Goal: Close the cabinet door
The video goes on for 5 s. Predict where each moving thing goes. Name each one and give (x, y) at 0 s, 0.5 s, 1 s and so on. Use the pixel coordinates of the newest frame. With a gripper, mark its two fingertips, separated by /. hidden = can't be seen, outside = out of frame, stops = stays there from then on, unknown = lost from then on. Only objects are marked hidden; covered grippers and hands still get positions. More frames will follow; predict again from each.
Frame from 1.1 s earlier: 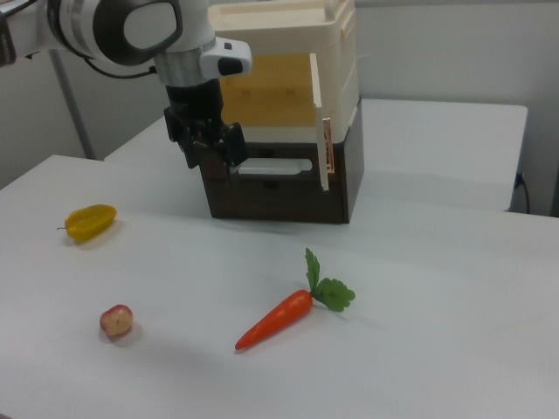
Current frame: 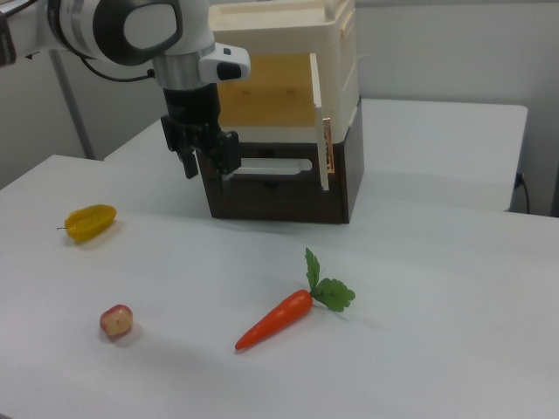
cream cabinet door: (320, 121) (320, 121) (320, 121) (320, 121) (320, 121) (289, 113) (259, 103) (259, 98) (259, 93) stops
gripper: (226, 190)/(194, 176) (223, 197)/(222, 196) (270, 200)/(269, 200) (346, 181)/(345, 181) (376, 159)/(375, 159) (351, 149)/(351, 150) (314, 138)/(313, 138) (268, 134)/(268, 134) (245, 127)/(244, 127) (238, 115)/(237, 115) (235, 107)/(233, 107)

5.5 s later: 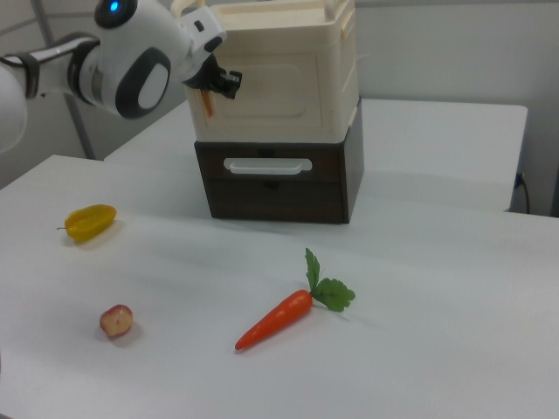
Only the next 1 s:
gripper: (234, 95)/(231, 95) (216, 141)/(213, 140) (219, 192)/(187, 185)

